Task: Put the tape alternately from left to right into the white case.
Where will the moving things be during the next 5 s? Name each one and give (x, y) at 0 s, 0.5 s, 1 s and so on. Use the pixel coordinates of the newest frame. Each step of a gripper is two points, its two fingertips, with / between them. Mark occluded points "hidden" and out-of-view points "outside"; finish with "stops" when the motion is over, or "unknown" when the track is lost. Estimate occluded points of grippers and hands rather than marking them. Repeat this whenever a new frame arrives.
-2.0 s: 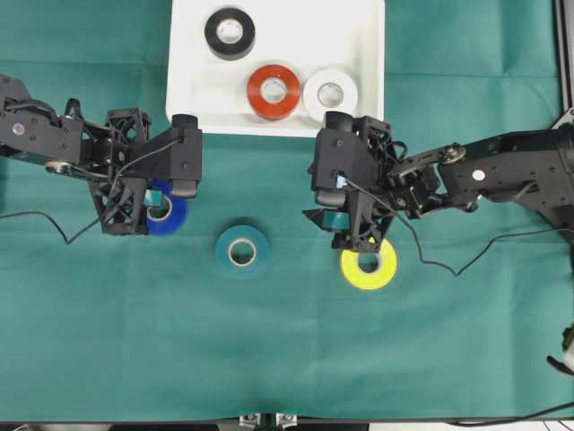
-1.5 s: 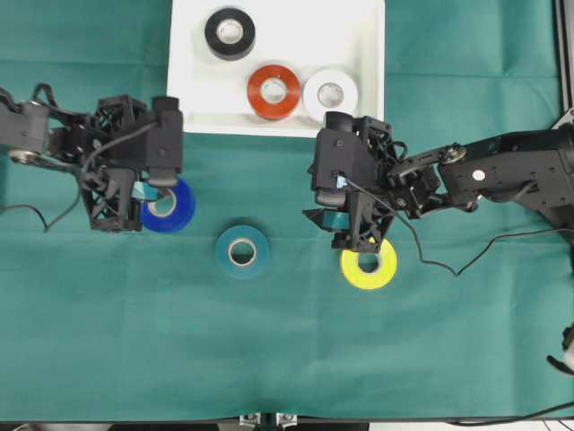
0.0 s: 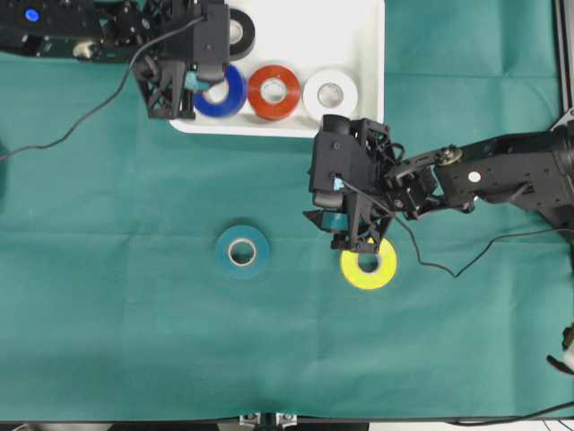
blue tape roll: (219, 91) (220, 87) (220, 82) stops
robot's left gripper: (225, 64)/(225, 68) (225, 61)/(225, 66) (226, 31)/(223, 92) (222, 34)/(219, 95) (214, 79)/(203, 139) (197, 138)/(184, 196) (182, 169)/(171, 226) (179, 171)/(169, 229) (179, 171)/(169, 229) (181, 171)/(171, 229) (187, 171)/(178, 229)
robot's right gripper: (306, 218)/(315, 170) (306, 218)/(315, 170) (306, 218)/(315, 170) (306, 218)/(315, 170) (306, 218)/(315, 170) (300, 225)/(308, 177) (299, 227)/(306, 179) (301, 234)/(308, 186) (327, 253)/(332, 204) (355, 265)/(359, 217) (366, 262)/(371, 216)

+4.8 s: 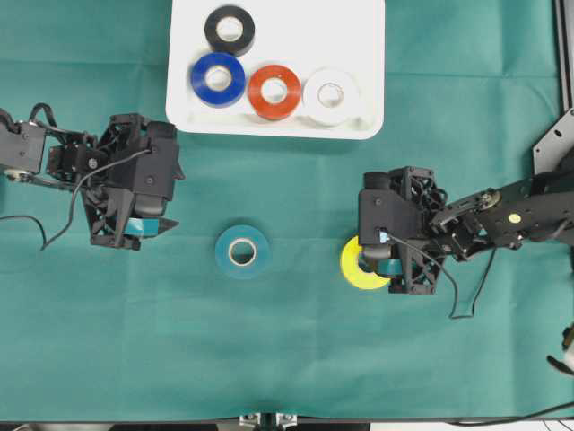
yellow tape roll: (369, 263) (369, 263) (367, 262) (360, 266) (355, 266) (341, 237) (321, 184) (314, 121) (309, 79) (301, 58) (293, 40)
robot's right gripper: (365, 263)/(370, 216) (366, 262)/(371, 217) (365, 256)/(369, 225) (355, 257)/(357, 240) (351, 257)/(351, 239) (339, 230)/(341, 213) (314, 171)/(318, 154) (314, 102)/(320, 85) (307, 56)/(314, 41) (296, 30)/(303, 15) (293, 30)/(300, 15)

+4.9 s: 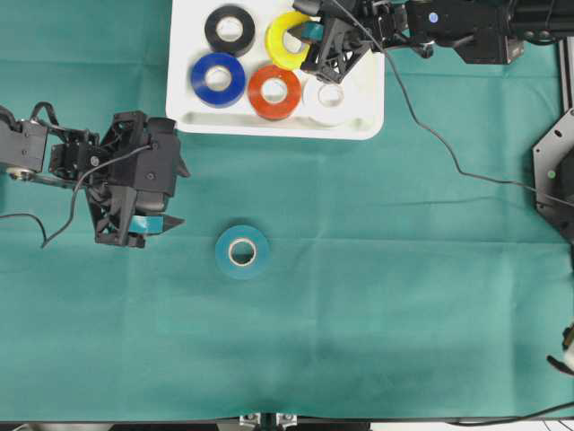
robot's left gripper: (192, 169)/(183, 227) (192, 169)/(183, 227) (192, 169)/(183, 227) (192, 169)/(183, 227) (192, 169)/(183, 227) (192, 169)/(183, 227) (193, 173)/(184, 231) (198, 217)/(176, 271) (230, 235)/(200, 286) (246, 244)/(209, 286) (240, 254)/(218, 279)
robot's right gripper: (293, 30)/(300, 15) (285, 38)/outside (284, 46)/(305, 4) (293, 106)/(306, 58) (295, 161)/(301, 110) (307, 199)/(308, 148) (323, 213)/(323, 164) (333, 208)/(334, 159) stops

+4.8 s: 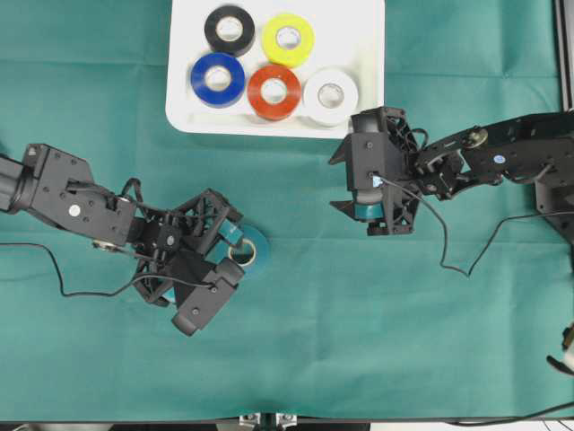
teal tape roll: (242, 251) (242, 251) (242, 251) (241, 251) (240, 250) (234, 244) (252, 188) (272, 131) (301, 81) (322, 63) (331, 57)
robot's left gripper: (246, 247)/(212, 286) (234, 256)/(216, 276) (240, 259)/(222, 276) (235, 266)/(232, 269) (234, 265)/(231, 268) (227, 262)/(224, 265) (238, 216)/(236, 220) (271, 143)/(269, 147) (305, 97)/(303, 101) (326, 82)/(325, 86) (338, 68)/(336, 72)

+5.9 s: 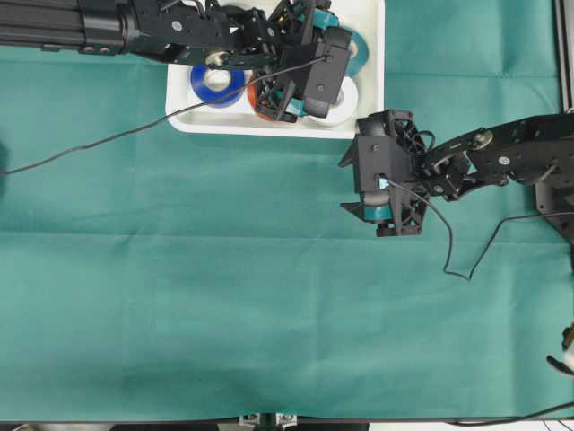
robot's left gripper: (347, 48)/(335, 87) (335, 62)/(322, 100) (307, 112)/(293, 151) (281, 161)/(267, 199) (258, 186)/(247, 224) (250, 185)/(240, 223) (225, 180)/(215, 219) (211, 175)/(201, 215) (182, 143)/(177, 185) (157, 136)/(153, 178) (130, 124)/(128, 167)
robot's right gripper: (345, 210)/(346, 162) (345, 210)/(346, 162) (345, 210)/(346, 162) (345, 210)/(346, 162) (345, 210)/(346, 162) (345, 210)/(345, 161) (353, 205)/(353, 154) (357, 197)/(358, 145) (360, 182)/(365, 129) (374, 178)/(378, 125) (389, 176)/(395, 123)

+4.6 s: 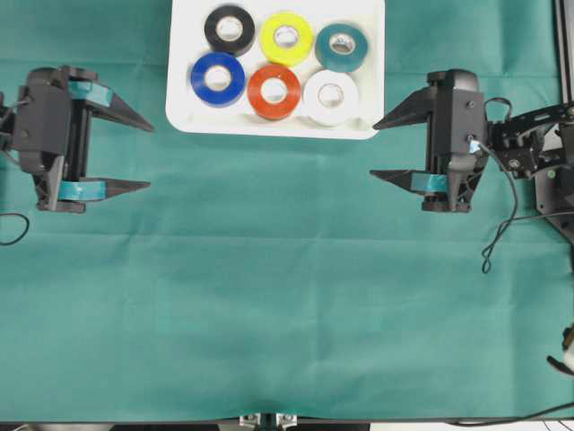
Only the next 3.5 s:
robot's left gripper: (152, 134)/(148, 176) (123, 123)/(121, 166) (89, 117)/(87, 162) (75, 113)/(74, 158) (74, 109)/(74, 153) (74, 110)/(74, 155) (66, 111)/(65, 155) (63, 113)/(62, 157)
robot's right gripper: (376, 178)/(381, 124) (393, 175)/(399, 122) (408, 172)/(414, 118) (428, 165)/(434, 111) (455, 157)/(462, 104) (461, 158)/(468, 105) stops

